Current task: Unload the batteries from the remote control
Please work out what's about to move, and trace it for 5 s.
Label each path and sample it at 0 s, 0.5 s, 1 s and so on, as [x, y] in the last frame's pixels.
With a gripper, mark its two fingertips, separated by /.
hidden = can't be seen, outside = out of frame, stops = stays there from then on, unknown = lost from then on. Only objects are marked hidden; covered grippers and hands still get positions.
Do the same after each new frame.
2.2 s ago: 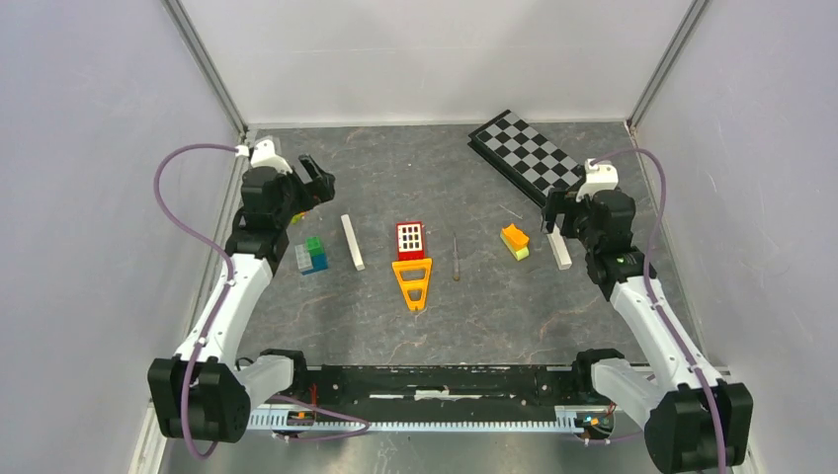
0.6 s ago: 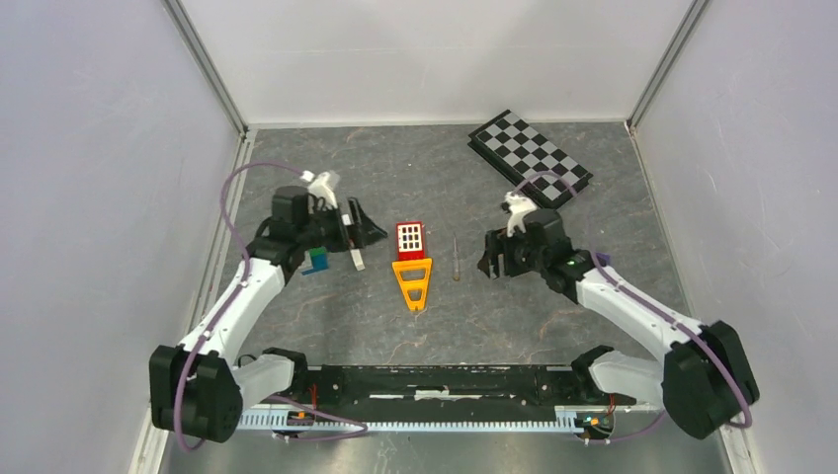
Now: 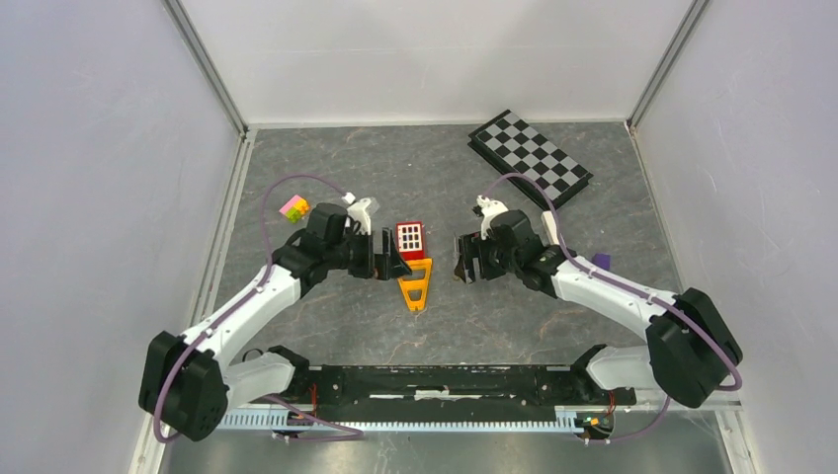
white remote control: hidden [352, 242] [352, 242] [352, 242] [352, 242] [372, 245] [398, 249] [400, 237] [398, 238] [414, 249] [435, 260]
white battery cover: hidden hidden hidden hidden hidden hidden [402, 270] [405, 259] [405, 258] [426, 266] [449, 274]
red and orange toy piece: [412, 266] [414, 266] [418, 213] stops
orange and lime toy block: hidden [515, 241] [513, 240] [494, 215] stops
robot's left gripper: [385, 269]/[410, 272] [415, 294]/[439, 294] [409, 230]/[436, 226] [361, 228]/[392, 224] [336, 244]/[364, 238] [362, 247]/[367, 246] [400, 246]/[403, 245] [405, 236]/[408, 235] [400, 237]/[403, 235] [388, 236]/[408, 233] [421, 253]/[428, 256]
robot's right gripper: [457, 270]/[483, 262] [482, 268]/[513, 262] [498, 263]/[529, 259] [476, 225]/[504, 220] [478, 262]/[507, 256] [468, 271]/[494, 264] [428, 288]/[451, 271] [394, 284]/[421, 266] [394, 263]/[404, 257] [423, 282]/[434, 272] [445, 288]/[453, 275]

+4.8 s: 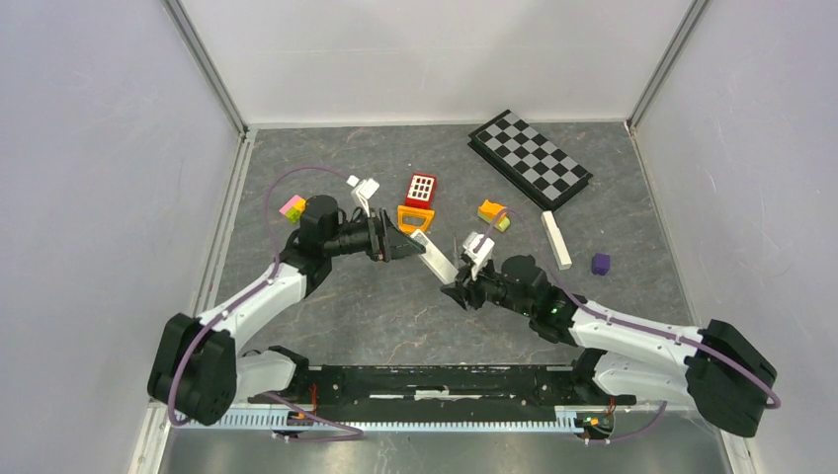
white remote control: [433, 257] [439, 264] [441, 270] [443, 275] stops
white battery cover: [446, 272] [454, 276] [457, 280] [459, 284] stops
robot's left gripper: [413, 246]/[424, 249] [426, 260]/[430, 262] stops
robot's right gripper: [441, 287]/[450, 275] [450, 289]/[457, 275] [454, 298]/[460, 283] [453, 300]/[462, 279] [458, 279]/[482, 270] [460, 276]/[472, 277] [461, 272]/[467, 273] [464, 275]/[469, 276] [465, 278]/[471, 279] [467, 282]/[473, 282] [476, 280]/[478, 280]

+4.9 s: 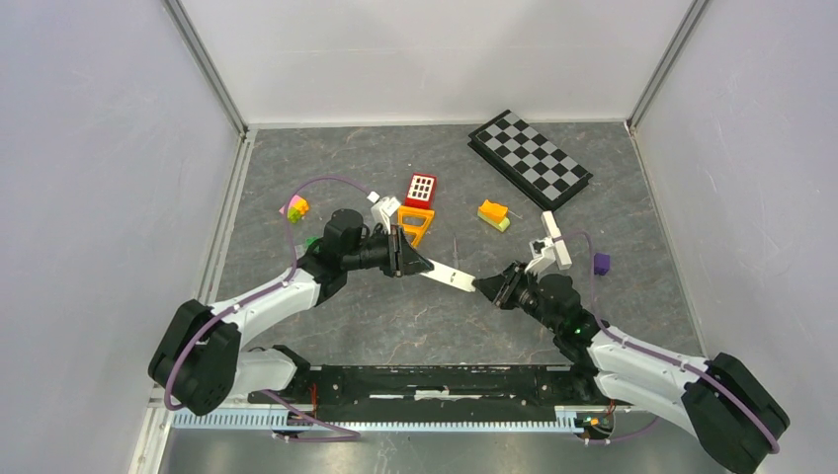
white remote control: [446, 275] [446, 275] [448, 270] [444, 270] [441, 272] [441, 272] [439, 273] [414, 279] [410, 282] [418, 282] [437, 282]
white battery cover: [463, 282] [463, 282] [466, 275] [472, 277] [467, 311] [470, 321] stops
thin screwdriver: [456, 258] [456, 258] [456, 258] [456, 258] [456, 258] [456, 258] [456, 258] [456, 258] hidden hidden [474, 249]
small dark battery: hidden hidden hidden [458, 271] [457, 275] [457, 275] [455, 275] [433, 281] [428, 283] [436, 283] [452, 282]
small dark battery: hidden hidden hidden [457, 277] [456, 279] [456, 279] [453, 279] [432, 285] [428, 287] [434, 288] [452, 287]
robot's left gripper: [429, 265]/[433, 266] [430, 265]/[434, 266] [432, 261]/[435, 262] [428, 264]/[432, 265] [427, 267]/[431, 268] [427, 267]/[431, 267] [426, 267]/[430, 267] [400, 276]/[405, 276] [400, 279]/[405, 278] [405, 279]/[410, 279] [423, 278]/[427, 277]
robot's right gripper: [474, 280]/[477, 281] [470, 279]/[483, 280] [471, 280]/[474, 280] [479, 278]/[479, 278] [470, 316]/[470, 316] [476, 324]/[479, 323] [480, 309]/[493, 303] [462, 272]/[481, 266] [453, 270]/[468, 266] [459, 265]/[459, 265] [483, 261]/[483, 261]

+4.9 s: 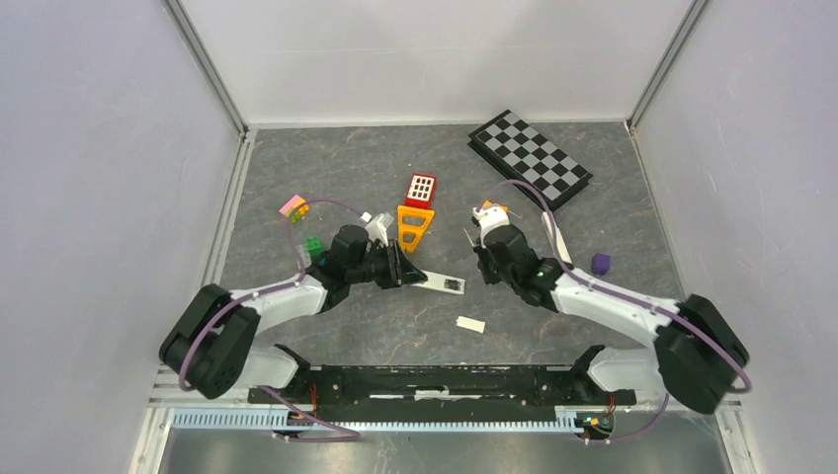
thin screwdriver: [474, 247] [470, 260] [462, 271] [454, 273] [452, 264] [449, 263] [447, 263] [446, 262] [450, 255] [450, 250] [445, 249]
robot's left gripper: [421, 278]/[426, 277] [413, 288]/[435, 283] [402, 251]/[427, 254] [417, 268]/[438, 258] [432, 263]/[447, 253] [443, 257]/[445, 255] [444, 258]/[445, 257] [444, 259]/[444, 259] [437, 243]/[437, 243] [439, 240]/[439, 240] [444, 242]/[444, 242]
robot's right gripper: [483, 262]/[483, 262] [484, 274]/[484, 274] [475, 292]/[475, 292] [473, 281]/[473, 281] [469, 270]/[469, 270] [469, 274]/[469, 274] [468, 275]/[468, 275] [460, 286]/[472, 267] [473, 249]/[497, 235] [468, 256]/[477, 247] [466, 253]/[468, 248]

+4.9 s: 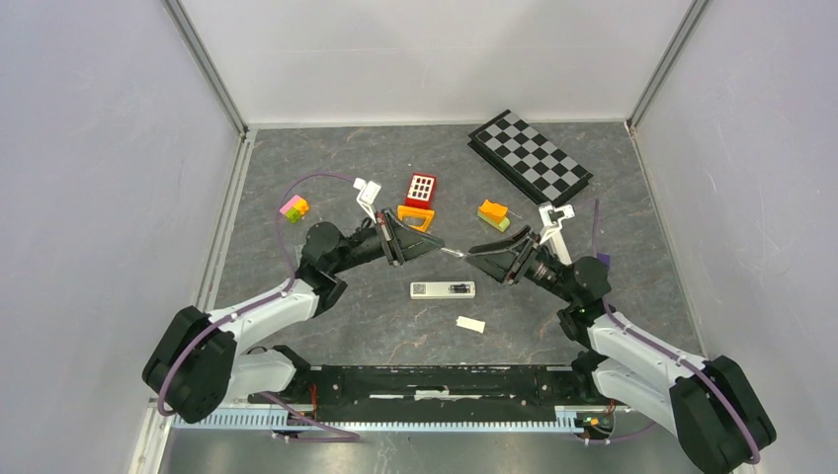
thin screwdriver: [445, 249] [446, 249] [446, 248] [453, 248] hidden hidden hidden [483, 284] stops
robot's left gripper: [443, 241]/[443, 241] [445, 241]/[445, 241] [445, 240]/[445, 240] [435, 235]/[441, 239] [386, 253]/[409, 245] [397, 283]/[426, 285] [401, 285]/[428, 287] [406, 286]/[429, 289] [407, 287]/[428, 290] stops
robot's right gripper: [467, 255]/[470, 248] [463, 254]/[464, 250] [463, 254]/[463, 252] [466, 252]/[466, 251] [473, 250]/[475, 249] [491, 277]/[494, 276] [486, 287]/[490, 285] [483, 285]/[487, 283] stops

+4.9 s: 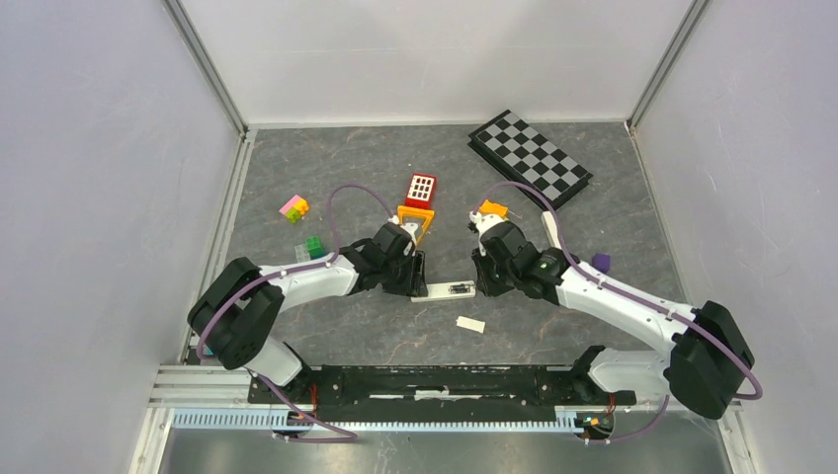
small dark battery: [458, 287] [458, 287] [458, 286] [453, 279] [444, 267] stops
small dark battery: [458, 291] [458, 291] [458, 291] [458, 291] [458, 291] [459, 291] [460, 291] [460, 290] [457, 286] [455, 279] [458, 259]

